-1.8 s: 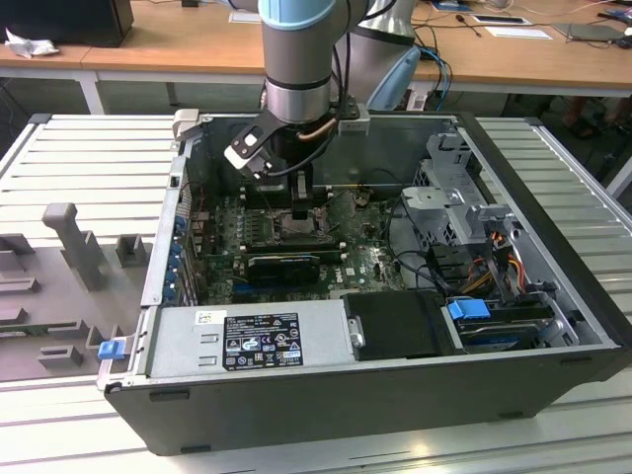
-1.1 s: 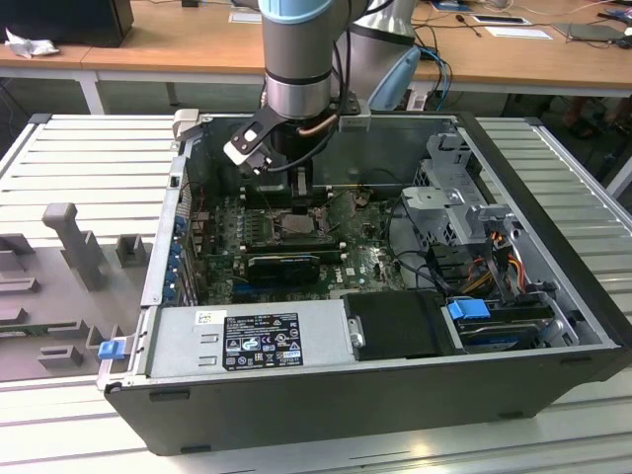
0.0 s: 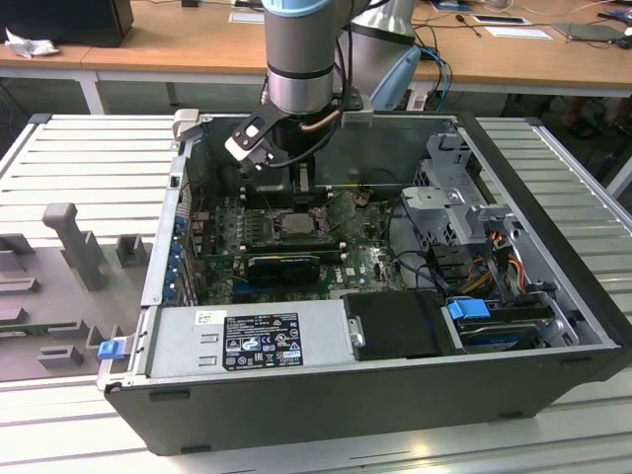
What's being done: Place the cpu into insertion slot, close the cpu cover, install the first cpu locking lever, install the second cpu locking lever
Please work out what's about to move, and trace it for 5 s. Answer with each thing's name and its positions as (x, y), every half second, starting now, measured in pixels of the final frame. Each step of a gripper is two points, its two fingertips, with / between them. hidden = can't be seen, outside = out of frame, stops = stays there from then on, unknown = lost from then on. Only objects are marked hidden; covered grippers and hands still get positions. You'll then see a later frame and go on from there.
gripper: (302, 212)/(302, 212) (304, 209)/(304, 208) (306, 205)/(306, 205) (310, 202)/(310, 202) (318, 201)/(318, 201) (324, 199)/(324, 198) (332, 195)/(332, 195) (341, 195)/(341, 195) (351, 196)/(351, 196) (362, 198)/(362, 198) (367, 203)/(367, 202)

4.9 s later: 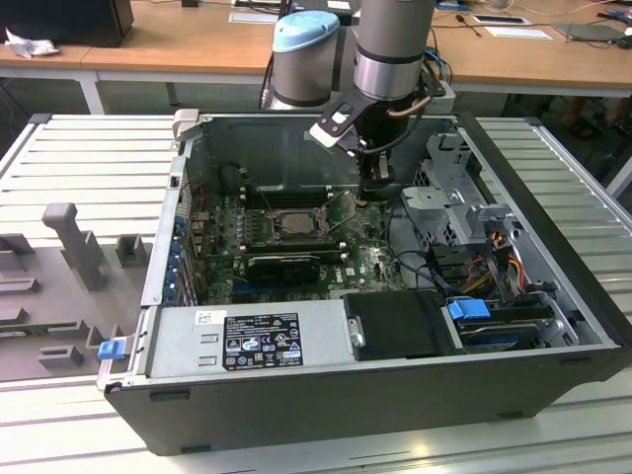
metal cpu cover: (338, 211) (338, 211) (337, 211) (336, 210) (328, 210) (319, 209) (303, 219) (299, 223) stops
gripper: (367, 202)/(366, 201) (364, 204)/(364, 204) (359, 205)/(359, 204) (358, 205)/(358, 204) (351, 205)/(351, 204) (339, 205)/(339, 205) (327, 205)/(327, 205) (317, 211)/(317, 211) (314, 215)/(314, 214) (306, 214)/(306, 214) (301, 215)/(301, 214)

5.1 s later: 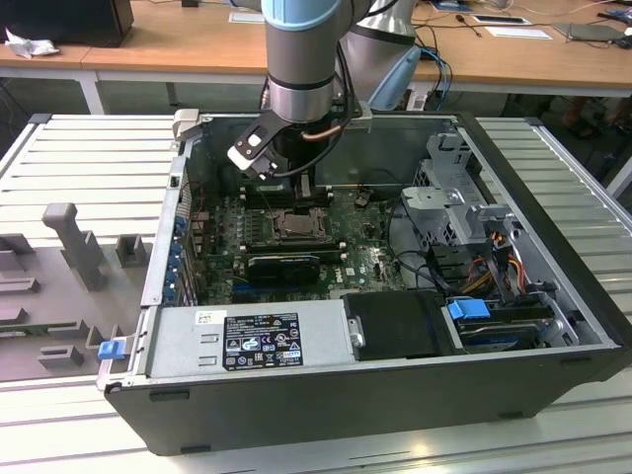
gripper: (301, 215)/(301, 214) (299, 215)/(299, 214) (299, 212)/(299, 212) (300, 210)/(300, 210) (300, 205)/(300, 205) (300, 193)/(300, 192) stops

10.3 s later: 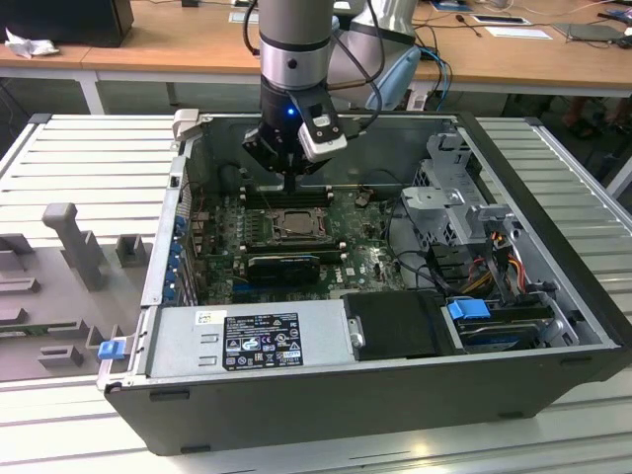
cpu locking lever: (265, 199) (265, 199) (265, 199) (265, 199) (265, 199) (265, 199) (266, 198) (271, 198) (275, 198) (280, 198) (286, 199)
gripper: (290, 193)/(290, 193) (285, 193)/(284, 193) (278, 194)/(278, 194) (273, 195)/(273, 195) (259, 196)/(259, 196) (251, 196)/(251, 196) (248, 193)/(247, 193) (247, 187)/(247, 187) (260, 187)/(260, 187) (280, 186)/(279, 186) (287, 187)/(286, 187)

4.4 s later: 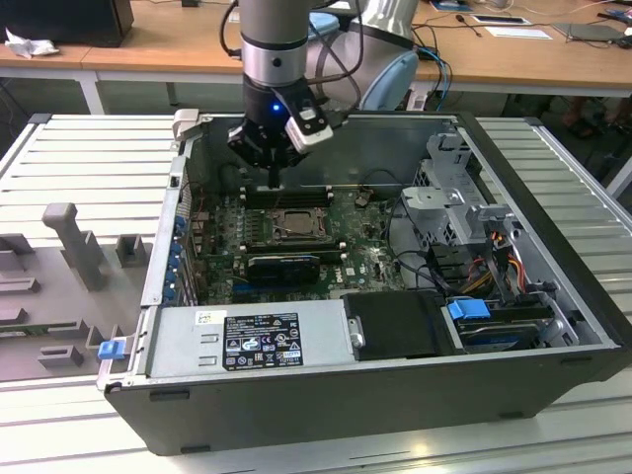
cpu locking lever: (278, 198) (285, 199) (291, 200) (293, 200) (293, 200) (293, 201) (294, 202) (295, 203) stops
gripper: (276, 186)/(276, 187) (286, 187)/(286, 187) (287, 185)/(286, 185) (287, 189)/(287, 189) (293, 193)/(292, 193) (296, 196)/(296, 196) (298, 197)/(298, 197) (303, 199)/(303, 199) (305, 201)/(305, 201) stops

